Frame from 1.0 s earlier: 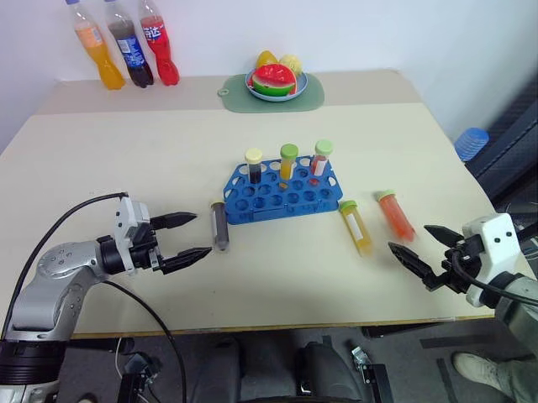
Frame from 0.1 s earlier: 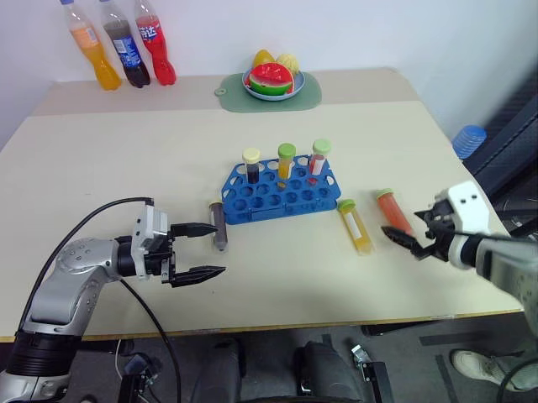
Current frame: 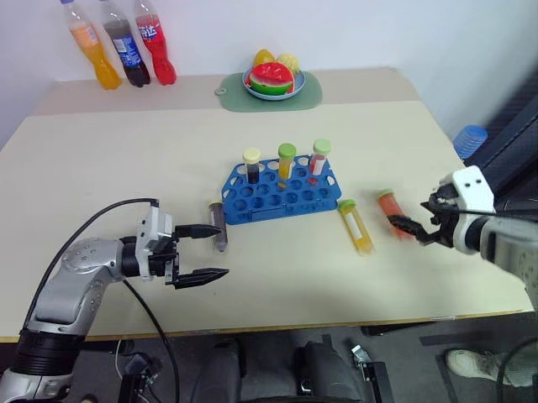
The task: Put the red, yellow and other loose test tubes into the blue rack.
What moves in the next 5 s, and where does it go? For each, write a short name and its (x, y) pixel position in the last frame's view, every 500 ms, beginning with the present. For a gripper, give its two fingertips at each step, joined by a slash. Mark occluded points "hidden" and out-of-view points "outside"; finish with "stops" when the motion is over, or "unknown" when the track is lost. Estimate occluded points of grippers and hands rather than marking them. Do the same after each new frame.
red test tube with green cap: (395, 215) (395, 215) (403, 214) (372, 193) (341, 172) (327, 169) (329, 182) stops
yellow test tube with green cap: (356, 227) (356, 227) (356, 227) (356, 227) (356, 227) (356, 226) (355, 224) (355, 224) (355, 224) (364, 233) (302, 177)
left gripper: (222, 230)/(230, 270) (230, 238)/(235, 280) (229, 248)/(236, 290) (228, 237)/(239, 278) (228, 227)/(241, 265) (227, 221)/(242, 257) (231, 220)/(245, 255) (245, 222)/(256, 261) (237, 233)/(248, 271) (235, 234)/(247, 270) (230, 226)/(244, 258)
right gripper: (387, 217)/(419, 203) (389, 205)/(398, 204) (387, 207)/(395, 202) (358, 185)/(371, 180) (329, 162)/(346, 157) (314, 160)/(336, 153) (317, 184)/(353, 168) (357, 211)/(390, 199) (346, 222)/(355, 219) (351, 236)/(365, 223) (290, 176)/(309, 167)

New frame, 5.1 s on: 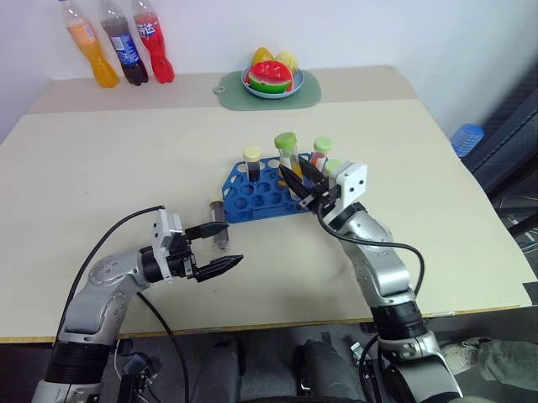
red test tube with green cap: (327, 183) (327, 183) (327, 183) (328, 183) (330, 183) (331, 183) (332, 183) (336, 183) (343, 185) (340, 184) (336, 183)
yellow test tube with green cap: (290, 165) (290, 165) (289, 170) (288, 174) (293, 181) (297, 186) (297, 186) (301, 187) (308, 187) (305, 187) (301, 186)
dark test tube with cream cap: (219, 224) (219, 224) (219, 224) (220, 224) (221, 224) (221, 224) (214, 223) (203, 208) (242, 168) (258, 165) (269, 168)
left gripper: (230, 224)/(244, 256) (226, 221)/(243, 250) (223, 220)/(242, 248) (224, 218)/(240, 240) (230, 218)/(238, 231) (233, 217)/(235, 223) (221, 214)/(223, 220) (208, 202)/(213, 205) (243, 160)/(251, 167) (258, 157)/(267, 164) (270, 160)/(278, 168)
right gripper: (278, 165)/(298, 155) (278, 164)/(298, 156) (276, 170)/(296, 162) (284, 201)/(307, 180) (314, 230)/(333, 198) (339, 253)/(354, 213) (341, 252)/(357, 213) (339, 250)/(358, 213) (340, 245)/(363, 209) (346, 253)/(373, 221) (342, 256)/(372, 226)

